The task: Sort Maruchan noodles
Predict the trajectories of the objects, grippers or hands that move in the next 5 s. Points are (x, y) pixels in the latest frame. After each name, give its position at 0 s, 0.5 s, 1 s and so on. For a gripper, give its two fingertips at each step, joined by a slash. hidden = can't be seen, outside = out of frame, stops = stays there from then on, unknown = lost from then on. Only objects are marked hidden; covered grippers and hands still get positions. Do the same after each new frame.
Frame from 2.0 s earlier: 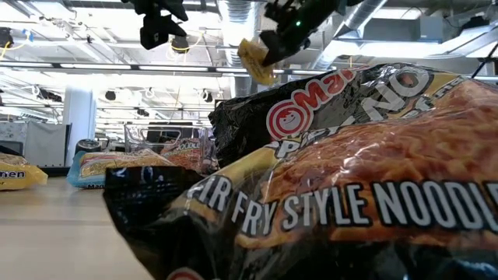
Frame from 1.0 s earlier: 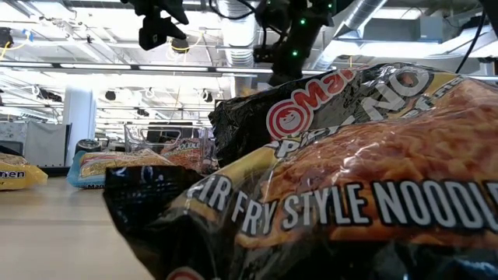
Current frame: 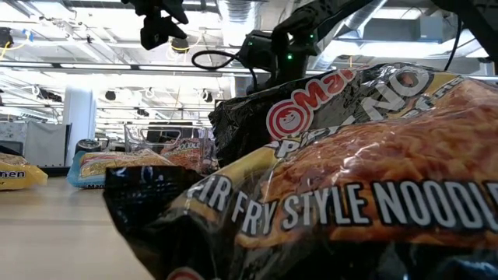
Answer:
robot's right gripper: (280, 140)/(280, 140) (280, 141)/(280, 140) (278, 145)/(280, 141) (268, 132)/(271, 130) (259, 128)/(265, 131) (265, 149)/(270, 152) (267, 163)/(271, 163) (268, 159)/(268, 159) (267, 132)/(267, 132) (271, 128)/(271, 128) (265, 135)/(265, 135)

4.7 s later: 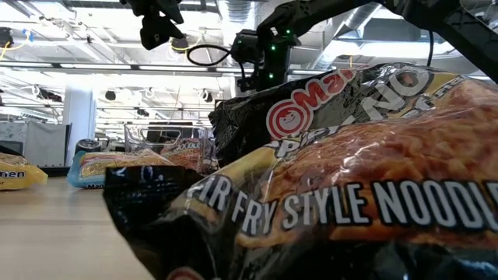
robot's left gripper: (182, 35)/(182, 23) (182, 35)/(182, 23) (182, 35)/(182, 23) (182, 35)/(182, 23) (182, 35)/(182, 23) (182, 35)/(182, 23) (182, 35)/(182, 23) (171, 43)/(172, 31) (134, 43)/(134, 29) (104, 55)/(105, 43) (88, 75)/(93, 65)
robot's right gripper: (269, 129)/(269, 129) (264, 139)/(265, 138) (263, 141)/(267, 138) (266, 142)/(271, 138) (264, 142)/(270, 139) (273, 151)/(277, 147) (273, 145)/(277, 141) (267, 114)/(272, 112) (278, 86)/(283, 86) (285, 42)/(289, 49) outside

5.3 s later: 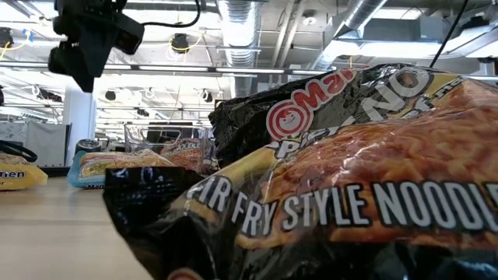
blue-edged Maruchan ramen packet: (123, 170) (123, 170) (123, 170) (122, 170) (121, 170) (103, 162) (94, 147) (105, 139) (108, 136) (110, 134) (118, 129)
robot's left gripper: (91, 89)/(98, 76) (121, 119)/(128, 110) (117, 148)/(124, 146) (103, 172)/(108, 174) (93, 176)/(93, 176) (92, 155)/(92, 155) (104, 120)/(104, 120) (114, 112)/(114, 112) (116, 108)/(116, 108) (118, 106)/(118, 106) (120, 102)/(120, 102)
robot's right gripper: outside outside outside outside outside/(295, 1) outside outside outside outside/(339, 12) (359, 28)/(363, 48) (326, 85)/(331, 105)

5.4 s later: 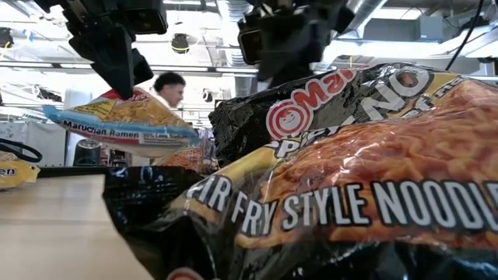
blue-edged Maruchan ramen packet: (124, 124) (137, 117) (158, 107) (174, 98) (183, 90) (189, 79) (177, 80) (178, 88) (182, 98) (208, 99) (247, 94)
robot's left gripper: (129, 96)/(129, 96) (141, 87)/(141, 87) (162, 77)/(162, 76) (173, 69)/(173, 69) (184, 57)/(184, 57) (190, 60)/(190, 60) (190, 62)/(190, 61) (189, 62)/(186, 52) (194, 52)/(191, 37) (200, 35)/(198, 21) (186, 19)/(185, 7)
robot's right gripper: (257, 78)/(264, 101) (218, 75)/(226, 94) (216, 71)/(229, 100) (214, 61)/(230, 96) (217, 68)/(235, 102) (203, 51)/(216, 82) (209, 68)/(209, 69) (208, 67)/(208, 67) (215, 77)/(215, 77) (218, 80)/(218, 80) (254, 70)/(254, 70)

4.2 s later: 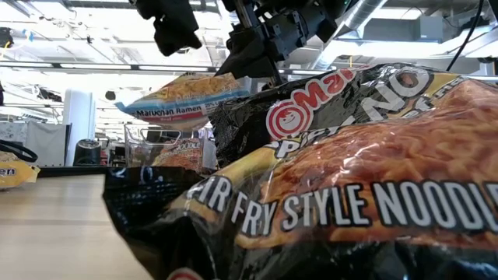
blue-edged Maruchan ramen packet: (184, 102) (223, 97) (265, 93) (305, 90) hidden hidden hidden hidden hidden hidden hidden
robot's left gripper: (200, 44)/(197, 30) (195, 27)/(194, 14) (180, 15)/(180, 4) (175, 17)/(177, 8) (174, 25)/(176, 18) (171, 31)/(175, 24) (171, 31)/(175, 24) (170, 32)/(174, 25) (170, 32)/(175, 25) (170, 32)/(174, 25) (173, 28)/(176, 20)
robot's right gripper: (215, 77)/(215, 78) (226, 75)/(226, 75) (270, 62)/(270, 63) (317, 70)/(317, 70) (347, 91)/(347, 91) (359, 114)/(359, 114) (351, 141)/(351, 141) (350, 151)/(353, 151) (352, 144)/(360, 147) (351, 123)/(358, 127) (338, 91)/(344, 99)

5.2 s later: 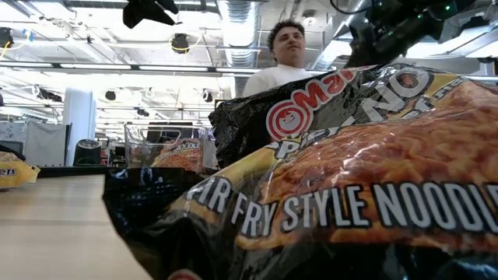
black stir fry noodle packet: (342, 183) (342, 183) (342, 183) (342, 183) (342, 183) (342, 183) (342, 183) (342, 183) (342, 183) (352, 183) (358, 183)
robot's left gripper: (174, 23)/(177, 14) (173, 15)/(174, 3) outside outside outside outside outside outside outside outside outside
robot's right gripper: (333, 79)/(338, 88) (325, 43)/(327, 58) outside/(344, 14) outside outside outside outside/(326, 27) (351, 39)/(333, 104) (360, 45)/(337, 118) (384, 128)/(362, 182) (343, 128)/(342, 130)

